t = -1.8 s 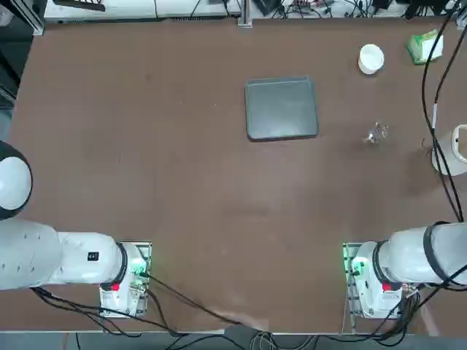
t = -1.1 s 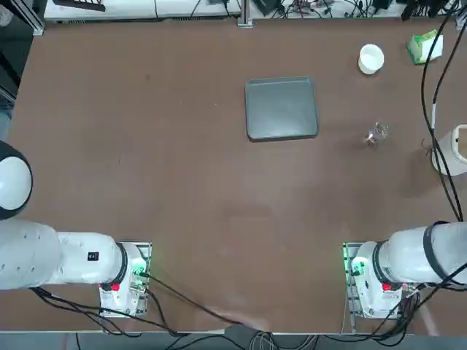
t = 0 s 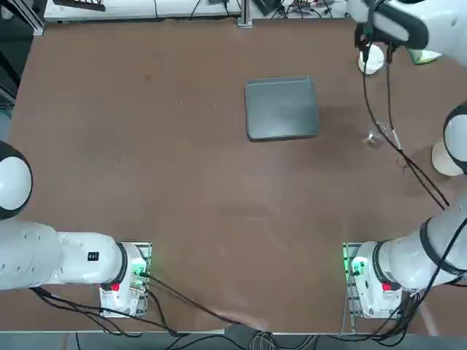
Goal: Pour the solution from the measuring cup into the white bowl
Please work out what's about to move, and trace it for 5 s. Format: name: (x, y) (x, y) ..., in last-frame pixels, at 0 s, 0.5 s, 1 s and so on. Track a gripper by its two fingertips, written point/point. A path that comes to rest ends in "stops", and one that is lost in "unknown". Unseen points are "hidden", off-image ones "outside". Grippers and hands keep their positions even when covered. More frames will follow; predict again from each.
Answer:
right gripper: (365, 61)/(389, 63) (365, 88)/(381, 93) (361, 108)/(375, 116) (365, 122)/(374, 115) (368, 132)/(377, 118) (371, 137)/(382, 124) (373, 139)/(385, 126) stops

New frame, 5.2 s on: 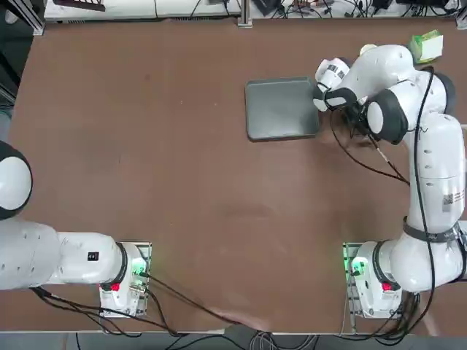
small clear measuring cup: (377, 134) hidden hidden hidden hidden hidden hidden hidden (367, 49) stops
right gripper: (376, 141)/(384, 130) (373, 129)/(382, 119) (368, 108)/(378, 100) (363, 80)/(373, 76) (364, 73)/(374, 70) (364, 65)/(375, 65) (365, 57)/(376, 59) (366, 50)/(377, 55) (365, 44)/(376, 53) (365, 41)/(375, 53) (367, 39)/(376, 52)

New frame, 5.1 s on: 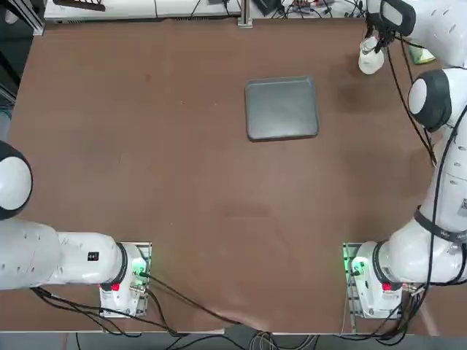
small clear measuring cup: (369, 46) (368, 43) (371, 39) (377, 33) (378, 33) (374, 39) (370, 46) (370, 55) (371, 61) hidden hidden
right gripper: (367, 38)/(377, 52) (367, 35)/(375, 51) (369, 30)/(376, 49) (375, 24)/(378, 45) (375, 24)/(379, 45) (372, 30)/(378, 50) (368, 37)/(376, 55) (368, 48)/(378, 63) (369, 64)/(380, 77) (368, 81)/(377, 94) (366, 98)/(375, 110)

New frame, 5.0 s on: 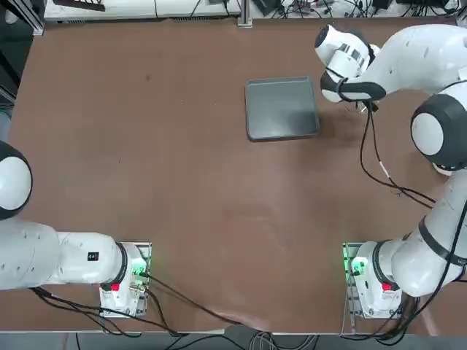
small clear measuring cup: hidden hidden hidden (379, 109) (379, 110) (378, 115) hidden hidden hidden hidden (376, 122)
right gripper: (366, 98)/(375, 110) (373, 103)/(380, 115) (377, 103)/(384, 116) (379, 105)/(385, 119) (379, 106)/(385, 120) (378, 111)/(385, 125) (377, 112)/(383, 127) (376, 114)/(382, 130) (368, 110)/(375, 127) (361, 106)/(367, 124) (352, 100)/(361, 115)

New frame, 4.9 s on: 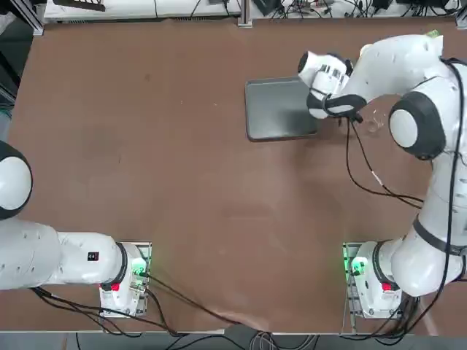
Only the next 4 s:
right gripper: (355, 104)/(361, 122) (349, 83)/(364, 92) (354, 64)/(375, 68) (366, 53)/(390, 53) (379, 47)/(405, 44) (394, 38)/(421, 34) (401, 32)/(428, 30) (408, 27)/(435, 26) (414, 23)/(441, 23)

